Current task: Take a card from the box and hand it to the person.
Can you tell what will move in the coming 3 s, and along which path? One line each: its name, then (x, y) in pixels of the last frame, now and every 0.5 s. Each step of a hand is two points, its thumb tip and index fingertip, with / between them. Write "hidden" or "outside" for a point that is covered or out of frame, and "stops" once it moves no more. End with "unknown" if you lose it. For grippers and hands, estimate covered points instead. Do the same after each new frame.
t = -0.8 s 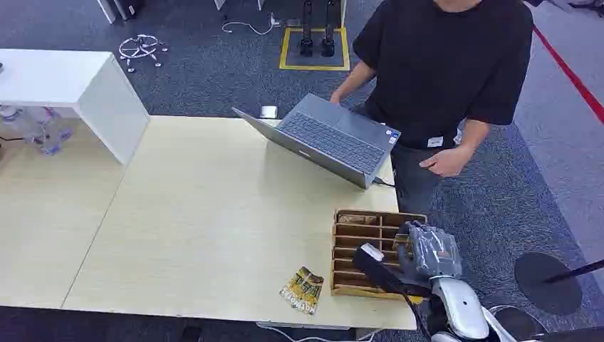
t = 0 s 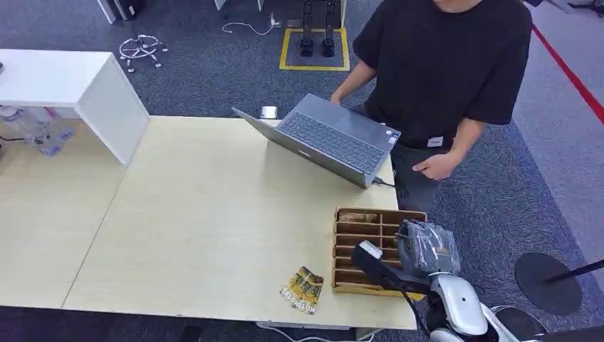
small card: hidden hidden hidden (435, 186) (452, 187) (474, 188) (466, 186)
human hand on the left: (339, 104)/(333, 106) (339, 104)/(333, 106) (339, 104)/(333, 106) (339, 104)/(333, 106) (339, 104)/(334, 106) (340, 104)/(334, 106) (356, 95)/(349, 95)
human hand on the right: (412, 169)/(425, 174) (413, 171)/(425, 175) (416, 172)/(427, 175) (423, 167)/(436, 172) (435, 179)/(447, 189) (448, 196)/(459, 210) (454, 193)/(465, 203)
five-fingered robot hand: (400, 244)/(399, 233) (401, 233)/(402, 224) (405, 219)/(409, 211) (423, 188)/(432, 181) (445, 184)/(453, 176) (469, 186)/(474, 178) (459, 219)/(478, 164)

